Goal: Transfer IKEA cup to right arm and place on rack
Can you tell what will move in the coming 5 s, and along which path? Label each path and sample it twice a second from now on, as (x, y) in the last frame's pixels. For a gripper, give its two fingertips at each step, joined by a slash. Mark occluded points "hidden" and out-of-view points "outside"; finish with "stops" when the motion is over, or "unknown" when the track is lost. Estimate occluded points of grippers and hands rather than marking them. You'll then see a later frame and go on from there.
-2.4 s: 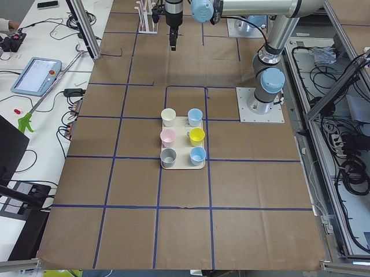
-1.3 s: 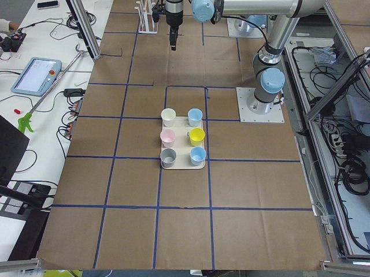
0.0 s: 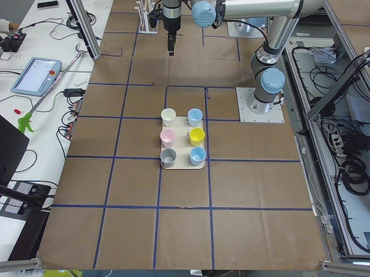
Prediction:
cream cup: (168, 117) (168, 117) (168, 117) (168, 117) (168, 117) (168, 117) (168, 117) (167, 112) (166, 107) (161, 91) (158, 64)
robot's left gripper: (172, 56)/(173, 44) (169, 71)/(172, 58) (166, 85)/(169, 71) (161, 101)/(164, 88) (168, 114)/(169, 101) (170, 118)/(171, 105) (170, 117)/(172, 106) (171, 113)/(171, 111) (169, 104)/(169, 104) (163, 85)/(163, 85) (159, 57)/(159, 56)
robot's right gripper: outside outside outside outside outside outside outside (168, 4)/(170, 1) (167, 3)/(170, 7) outside/(175, 10) outside/(175, 8)

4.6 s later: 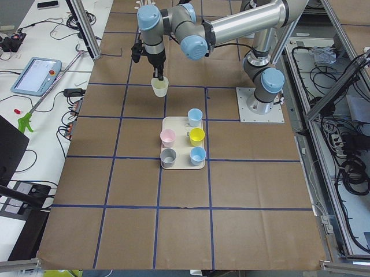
cream cup: (160, 87) (157, 60) (158, 40) (159, 21) (163, 20) (165, 18) stops
robot's left gripper: (162, 80)/(162, 80) (158, 51)/(158, 50) (156, 23)/(157, 23) (165, 18)/(165, 17) (170, 17)/(171, 16) (171, 15)/(172, 15) stops
robot's right gripper: outside/(176, 10) outside/(175, 7) outside/(173, 5) outside/(174, 10) (168, 2)/(176, 15) (168, 7)/(176, 20) (164, 8)/(172, 21) (160, 9)/(169, 22) (161, 12)/(169, 24) (161, 14)/(168, 24) (161, 15)/(167, 24)

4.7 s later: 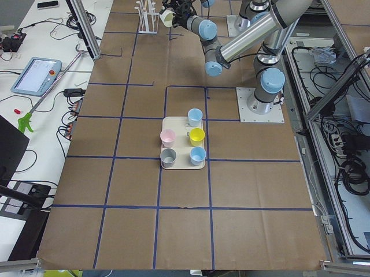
cream cup: (167, 18) (167, 17) (166, 15) (156, 9) hidden hidden hidden hidden (134, 2) (136, 8) (137, 12)
robot's left gripper: (174, 15)/(174, 15) (171, 16)/(176, 12) (168, 20)/(180, 10) (164, 25)/(175, 14) (152, 47)/(158, 34) (160, 55)/(161, 43) (175, 49)/(176, 38) (179, 54)/(179, 42) (195, 77)/(194, 64) (204, 98)/(203, 84) (200, 111)/(200, 97)
robot's right gripper: (161, 15)/(167, 24) (161, 15)/(167, 23) (159, 14)/(166, 22) (149, 5)/(155, 14) outside/(143, 6) outside outside outside (129, 0)/outside (132, 4)/outside (133, 5)/outside

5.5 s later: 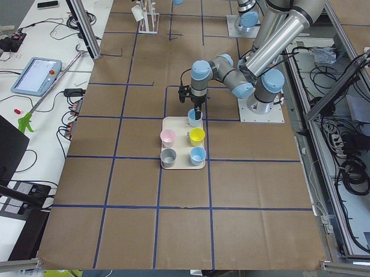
light blue cup: (195, 117) (195, 117) (195, 117) (186, 106) (177, 94) (167, 77) (158, 47) (158, 38) (159, 28) (160, 19) (163, 18)
robot's left gripper: (197, 119)/(197, 106) (195, 118)/(196, 105) (195, 117)/(195, 107) (193, 113)/(193, 112) (184, 104)/(184, 103) (168, 71)/(168, 70) (160, 40)/(160, 40) (153, 18)/(153, 18) (155, 14)/(155, 14) (165, 17)/(165, 17) (170, 15)/(170, 15)
robot's right gripper: outside outside outside outside outside outside outside outside outside/(170, 5) outside/(172, 9) outside/(172, 13)

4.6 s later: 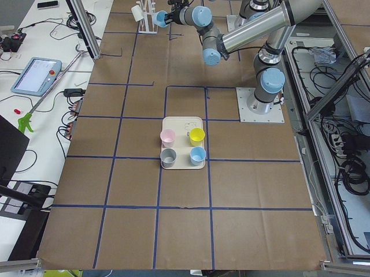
robot's left gripper: (166, 16)/(166, 16) (170, 15)/(171, 15) (171, 15)/(171, 15) (171, 15)/(171, 15) (171, 15)/(171, 15) (171, 15)/(171, 15) (171, 14)/(171, 14) (170, 14)/(172, 12) (165, 17)/(177, 9) (158, 24)/(170, 14) (151, 40)/(159, 28)
robot's right gripper: outside/(172, 10) (164, 0)/(172, 14) (164, 5)/(174, 18) (161, 10)/(171, 22) (157, 12)/(168, 24) (156, 14)/(166, 26) (157, 17)/(164, 26) (157, 17)/(164, 26) (157, 17)/(163, 25) (152, 14)/(159, 22) outside/(144, 3)

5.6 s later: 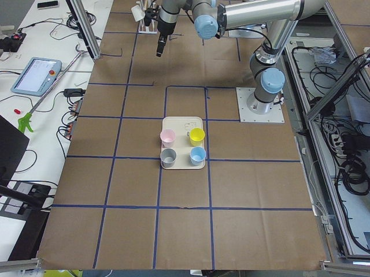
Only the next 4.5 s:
robot's left gripper: (159, 56)/(162, 44) (174, 52)/(175, 40) (178, 53)/(178, 41) stops

